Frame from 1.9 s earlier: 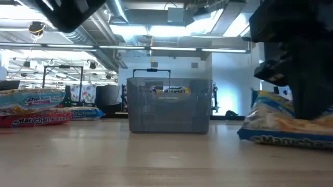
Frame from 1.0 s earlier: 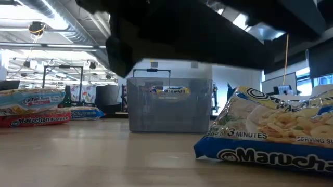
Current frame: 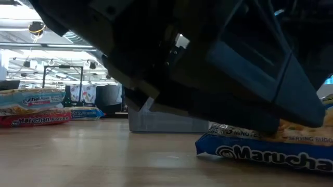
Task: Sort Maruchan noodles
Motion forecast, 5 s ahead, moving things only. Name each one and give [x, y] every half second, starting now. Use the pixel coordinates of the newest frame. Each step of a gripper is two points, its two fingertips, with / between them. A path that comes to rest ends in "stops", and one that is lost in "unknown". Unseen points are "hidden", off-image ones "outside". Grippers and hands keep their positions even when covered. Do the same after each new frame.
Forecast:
dark blue Maruchan ramen packet: [287, 130] [289, 128] [286, 126] [277, 81] [231, 37] [192, 38] [185, 53] [180, 69] [180, 85] [177, 98] [174, 103]
left gripper: [275, 126]/[319, 122] [268, 132]/[305, 127] [247, 99]/[288, 86] [184, 62]/[206, 31] [127, 46]/[126, 19] [114, 47]/[111, 33] [115, 62]/[115, 51] [117, 74]/[119, 67] stops
right gripper: [332, 83]/[311, 98] [323, 94]/[300, 106] [313, 104]/[304, 108] [296, 65]/[292, 69] [234, 29]/[236, 32] [187, 35]/[193, 37] [183, 53]/[187, 53] [179, 70]/[182, 69] [180, 85]/[182, 84] [178, 96]/[180, 94] [176, 100]/[178, 98]

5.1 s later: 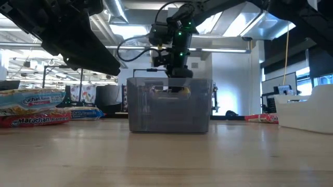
dark blue Maruchan ramen packet: [80, 113] [80, 113] [80, 113] [80, 113] [80, 113] [86, 113] [93, 114] [100, 115] [100, 116] [73, 119] [58, 124]
left gripper: [117, 74]/[120, 67] [117, 74]/[120, 67] [118, 74]/[120, 66] [127, 70]/[131, 64] [107, 69]/[111, 67] [101, 81]/[105, 80] [101, 97]/[105, 96] [102, 109]/[105, 109] [103, 110]/[108, 110] [76, 108]/[82, 107] [57, 105]/[66, 104]
right gripper: [175, 101]/[178, 99] [177, 97]/[181, 93] [183, 80]/[186, 76] [202, 70]/[204, 67] [202, 65]/[204, 63] [201, 65]/[203, 63] [202, 66]/[204, 64] [203, 68]/[204, 65] [203, 68]/[204, 65] [206, 70]/[207, 67] [226, 68]/[222, 67]

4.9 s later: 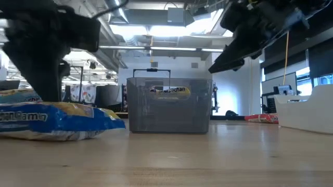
dark blue Maruchan ramen packet: [48, 121] [100, 134] [150, 139] [198, 139] [220, 136] [229, 142] [232, 130] [235, 129] [230, 132] [222, 132] [213, 110]
left gripper: [51, 105]/[57, 105] [83, 102]/[99, 99] [96, 98]/[112, 94] [96, 93]/[105, 91] [71, 150]/[105, 144] [113, 141]/[131, 131] [136, 121]/[146, 115] [138, 124]/[148, 117] [141, 119]/[150, 113] [128, 99]/[136, 93] [68, 35]/[78, 27]
right gripper: [210, 72]/[211, 69] [292, 52]/[266, 60] [315, 43]/[284, 72] [297, 42]/[275, 98] [277, 53]/[275, 106] [266, 61]/[273, 108] [260, 66]/[271, 111] [240, 70]/[258, 118] [213, 79]/[238, 119] [192, 85]/[220, 116] [204, 67]/[217, 85]

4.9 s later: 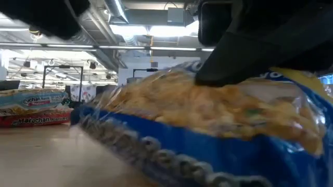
dark blue Maruchan ramen packet: [213, 129] [213, 36] [190, 29] [178, 56] [177, 67] [177, 72] [177, 77] [178, 84] [179, 91] [179, 94] [177, 97]
left gripper: [68, 35]/[78, 27] outside [118, 49]/[109, 30] [116, 54]/[109, 38] [116, 56]/[110, 40] [117, 57]/[111, 41] stops
right gripper: [200, 81]/[216, 101] [219, 11]/[224, 22] [189, 27]/[194, 30] [179, 59]/[182, 58] [179, 70]/[181, 68] [180, 75]/[181, 73] [181, 79]/[182, 77] [182, 79]/[180, 77] [183, 79]/[178, 76] [178, 78]/[175, 76] [177, 84]/[175, 82]

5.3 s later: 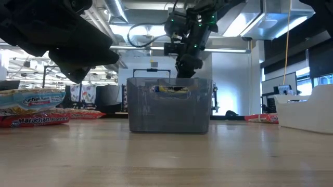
light blue Maruchan beef ramen packet: hidden hidden hidden hidden hidden hidden hidden hidden [281, 128] [282, 133] [289, 141]
left gripper: [118, 58]/[111, 42] [118, 59]/[111, 42] [132, 25]/[126, 2] outside outside outside outside outside outside [256, 84]/[278, 56] [222, 87]/[249, 58]
right gripper: [178, 90]/[176, 88] [176, 85]/[175, 83] [212, 33]/[210, 30] outside outside outside outside outside [293, 96]/[299, 98] [325, 112]/[313, 106] [332, 86]/[320, 83]

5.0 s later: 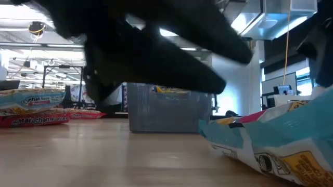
light blue Maruchan beef ramen packet: [289, 141] [300, 145] [297, 139] [310, 141] [315, 136] [314, 120] [286, 68] [216, 37] [179, 63] [175, 94] [173, 104]
left gripper: [222, 87]/[249, 58] [227, 143]/[253, 129] [239, 53]/[261, 10] [268, 124]/[301, 102] [279, 157]/[316, 145] [281, 150]/[317, 139] [198, 90]/[205, 66] [117, 58]/[108, 37] [107, 66]/[100, 52] [109, 69]/[102, 55] [107, 68]/[98, 54]
right gripper: [332, 86]/[320, 83] [323, 99]/[294, 106] [330, 73]/[300, 92] outside [320, 58]/[332, 112] [318, 69]/[328, 104] [275, 42]/[283, 57] [204, 27]/[210, 33] [174, 60]/[178, 61] [172, 91]/[175, 89] [177, 86]/[180, 83]

